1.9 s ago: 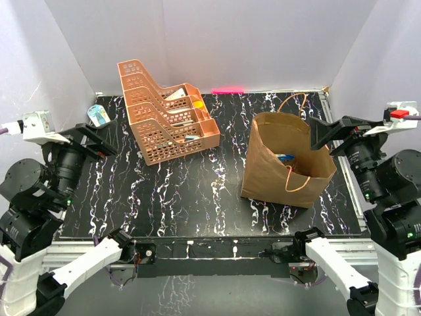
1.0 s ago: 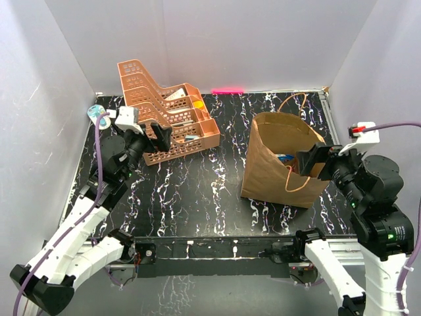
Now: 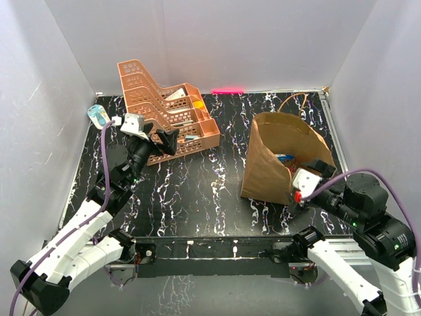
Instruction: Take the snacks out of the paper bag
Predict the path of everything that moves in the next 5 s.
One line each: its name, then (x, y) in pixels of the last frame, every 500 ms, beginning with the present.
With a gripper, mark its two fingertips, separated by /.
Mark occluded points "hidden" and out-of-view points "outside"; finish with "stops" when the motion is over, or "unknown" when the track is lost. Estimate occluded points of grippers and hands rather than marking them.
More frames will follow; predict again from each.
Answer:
brown paper bag: (285, 161) (285, 161) (285, 161) (283, 161) (275, 167) (256, 171) (232, 174) (222, 173) (218, 173) (223, 173) (225, 173)
green Chuba chips bag: hidden hidden hidden hidden (248, 156) (230, 164) (203, 169) (199, 168) (195, 167) (199, 166) (201, 165)
small yellow-green snack packet: hidden hidden hidden hidden (261, 159) (244, 164) (222, 169) (218, 169) (218, 167) (222, 165) (224, 164)
robot's left gripper: (153, 124)/(177, 129) (155, 125)/(179, 130) (156, 126)/(181, 131) (160, 128)/(184, 133) (155, 136)/(178, 135) (145, 149)/(168, 143) (122, 158)/(144, 148) (137, 152)/(159, 144) (173, 144)/(190, 141) (172, 146)/(190, 141) (185, 142)/(194, 138)
robot's right gripper: (285, 190)/(300, 163) (289, 197)/(300, 171) (286, 177)/(288, 173) (271, 167)/(272, 166) (246, 148)/(247, 147) (199, 143)/(200, 143) (153, 149)/(154, 149) (169, 141)/(186, 131) (207, 141)/(227, 131) (214, 140)/(240, 135) (269, 134)/(292, 135)

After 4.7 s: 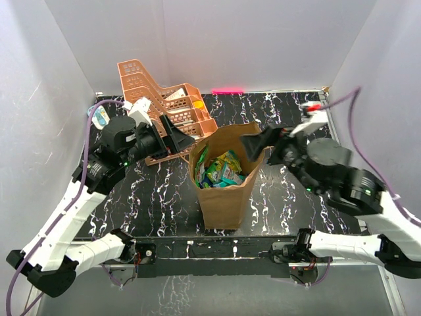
brown paper bag: (226, 173) (225, 173) (220, 171) (196, 170) (170, 176) (172, 181) (174, 185) (176, 186) (178, 192) (178, 197) (176, 197)
green Chuba chips bag: (201, 166) (201, 165) (196, 161) (174, 158) (151, 163) (159, 168) (166, 172) (167, 173) (176, 175) (177, 178) (172, 179)
small yellow-green snack packet: (224, 164) (224, 164) (221, 163) (201, 162) (173, 163) (177, 166) (181, 168) (183, 167) (189, 174) (193, 180) hidden
robot's left gripper: (177, 145)/(193, 140) (189, 145)/(194, 142) (184, 128)/(184, 128) (154, 124)/(155, 124) (147, 126)/(147, 126) (172, 136)/(172, 136) (172, 141)/(173, 142) (173, 145)/(173, 145) (188, 145)/(188, 145) (188, 148)/(189, 148) (183, 144)/(183, 144)
robot's right gripper: (240, 136)/(266, 134) (263, 135)/(287, 137) (256, 148)/(280, 146) (226, 156)/(250, 151) (207, 167)/(229, 158) (189, 194)/(201, 178) (176, 215)/(179, 207) (185, 199)/(193, 170) (177, 218)/(174, 193) (156, 238)/(158, 210) (187, 214)/(194, 181)

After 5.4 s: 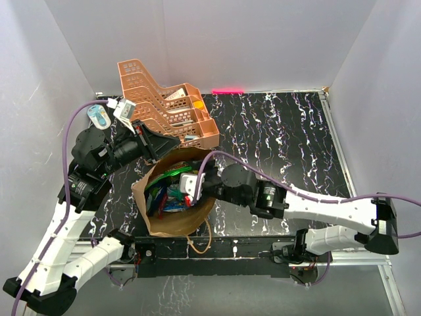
brown paper bag: (174, 194) (175, 194) (175, 194) (174, 193) (172, 187) (170, 181) (168, 180) (169, 182) (171, 184) (172, 185) (174, 188)
green Chuba chips bag: (169, 178) (168, 179) (166, 179) (162, 177) (158, 172) (179, 153) (221, 108) (245, 92) (263, 103) (276, 120) (289, 133)
small yellow-green snack packet: hidden hidden hidden hidden (184, 181) (179, 175) stops
robot's left gripper: (179, 140)/(180, 140) (178, 139)/(178, 139) (172, 134)/(173, 134) (161, 133)/(161, 133) (155, 130)/(155, 130) (150, 131)/(150, 131) (148, 133)/(148, 133) (146, 135)/(146, 135) (148, 138)/(149, 138) (150, 139)/(150, 139) (159, 141)/(159, 141)
robot's right gripper: (182, 184)/(186, 164) (173, 176)/(173, 161) (168, 172)/(168, 169) (164, 165)/(164, 164) (159, 150)/(159, 149) (179, 120)/(180, 119) (238, 68)/(239, 67) (279, 83)/(280, 82) (270, 80)/(271, 80) (295, 126)/(296, 126) (308, 151)/(308, 152)

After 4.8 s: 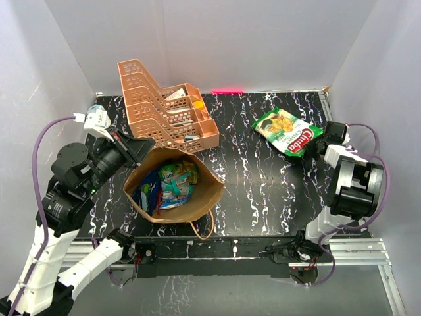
brown paper bag: (173, 186) (176, 191) (179, 196) (179, 196) (179, 198) (182, 206) (185, 211) (186, 209) (186, 208) (184, 202) (184, 202)
green Chuba chips bag: (287, 132) (291, 135) (294, 138) stops
robot's left gripper: (153, 140)/(154, 140) (175, 151)/(175, 152) (186, 160)/(186, 160) (190, 168)/(190, 169) (190, 165)/(190, 165) (192, 175)/(192, 176) (184, 189)/(184, 189) (182, 189)/(182, 189) (173, 184)/(173, 184) stops
robot's right gripper: (304, 148)/(304, 148) (314, 160)/(322, 169) (241, 137)/(257, 137) (215, 184)/(218, 172) (182, 227)/(183, 218) (185, 247)/(185, 239) (193, 235)/(193, 222) (187, 215)/(187, 202) (176, 192)/(176, 176) (181, 188)/(179, 173) (181, 195)/(178, 186)

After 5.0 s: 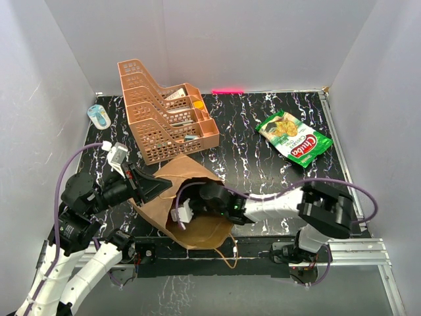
small yellow-green snack packet: hidden hidden hidden hidden hidden (180, 190) (182, 196) (180, 197) hidden (179, 196) (191, 197)
robot's left gripper: (172, 182)/(172, 182) (170, 186)/(170, 186) (169, 188)/(169, 188) (168, 189)/(168, 189) (167, 186)/(167, 187) (165, 182)/(165, 182) (165, 182)/(165, 182) (166, 182)/(166, 182) (165, 183)/(166, 184) (161, 179)/(162, 180) (156, 173)/(156, 173)
robot's right gripper: (181, 196)/(179, 187) (188, 199)/(187, 184) (184, 179)/(185, 166) (186, 174)/(188, 167) (189, 176)/(189, 175) (193, 184)/(193, 183) (194, 204)/(194, 200) (187, 205)/(189, 187) (180, 197)/(181, 182) (182, 188)/(183, 187) (198, 194)/(198, 193)

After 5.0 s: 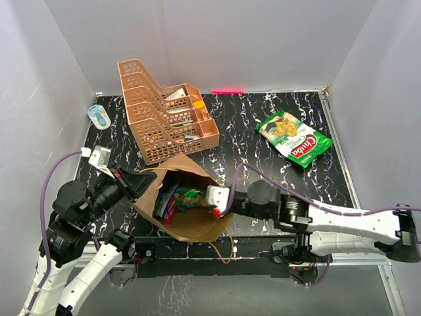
small yellow-green snack packet: (192, 197) (204, 158) (211, 123) hidden (295, 125) (300, 144) (302, 147) stops
robot's left gripper: (155, 173)/(156, 173) (152, 171)/(153, 171) (152, 171)/(152, 172) (150, 172)/(150, 172) (149, 174)/(149, 174) (149, 175)/(149, 175) (151, 176)/(151, 176) (153, 181)/(153, 181) (158, 184)/(159, 184) (163, 192)/(163, 192) (163, 194)/(163, 194)
robot's right gripper: (199, 193)/(200, 192) (204, 157)/(205, 156) (242, 92)/(244, 92) (292, 107)/(293, 107) (308, 116)/(309, 116) (317, 151)/(317, 152) (319, 154)/(319, 155) (315, 152)/(321, 163) (290, 134)/(305, 145) (220, 176)/(230, 159) (206, 212)/(202, 192)

